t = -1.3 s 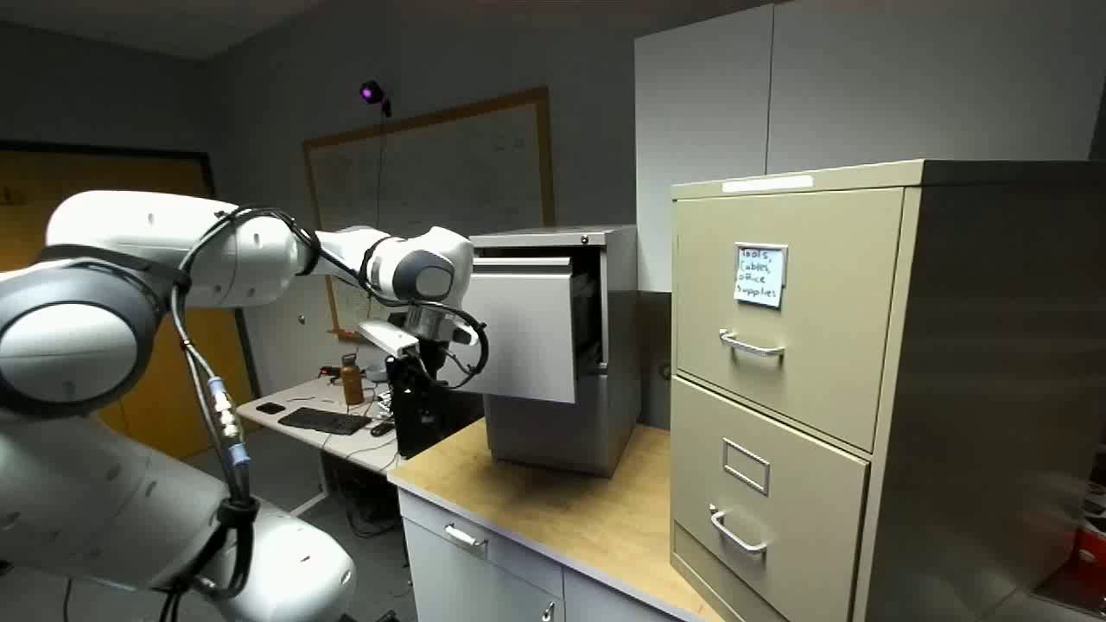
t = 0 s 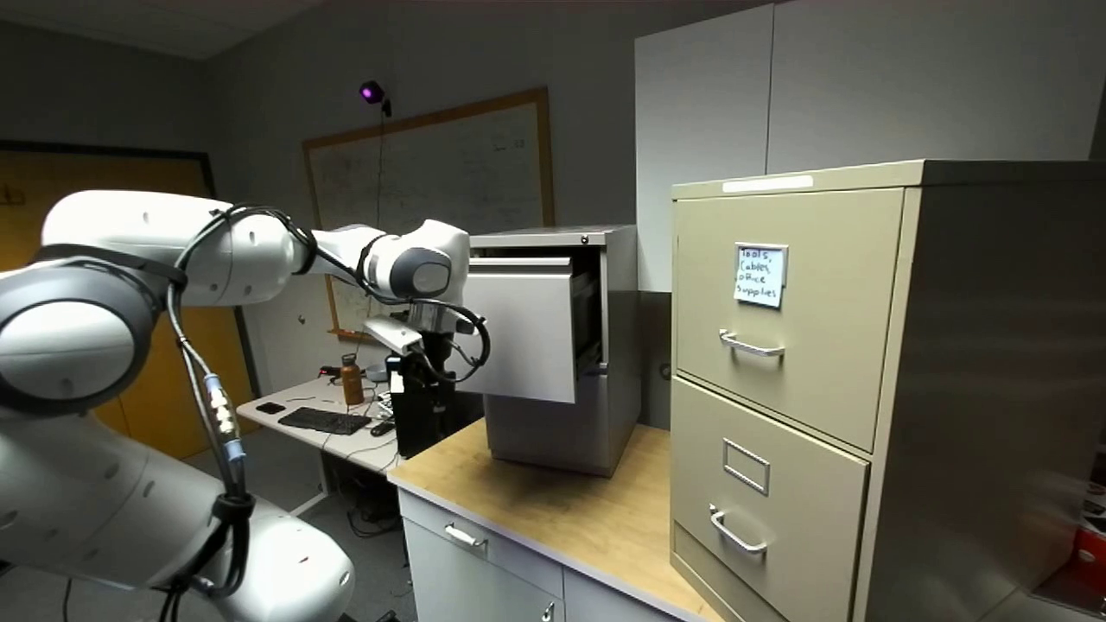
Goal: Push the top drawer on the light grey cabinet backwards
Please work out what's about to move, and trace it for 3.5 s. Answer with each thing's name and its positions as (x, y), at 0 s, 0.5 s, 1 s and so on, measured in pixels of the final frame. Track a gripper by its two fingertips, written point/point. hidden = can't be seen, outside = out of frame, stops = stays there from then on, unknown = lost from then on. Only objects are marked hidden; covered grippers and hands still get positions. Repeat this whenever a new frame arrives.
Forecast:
light grey cabinet drawer: (506, 327) (506, 327) (506, 327) (508, 325) (517, 319) (527, 312) (535, 308) (539, 306)
gripper: (434, 422)/(410, 402) (459, 378)/(442, 366) (470, 330)/(468, 328) (474, 306)/(474, 306) (487, 298)/(486, 297) (495, 293)/(495, 292) (504, 282)/(503, 282) (505, 282)/(505, 282)

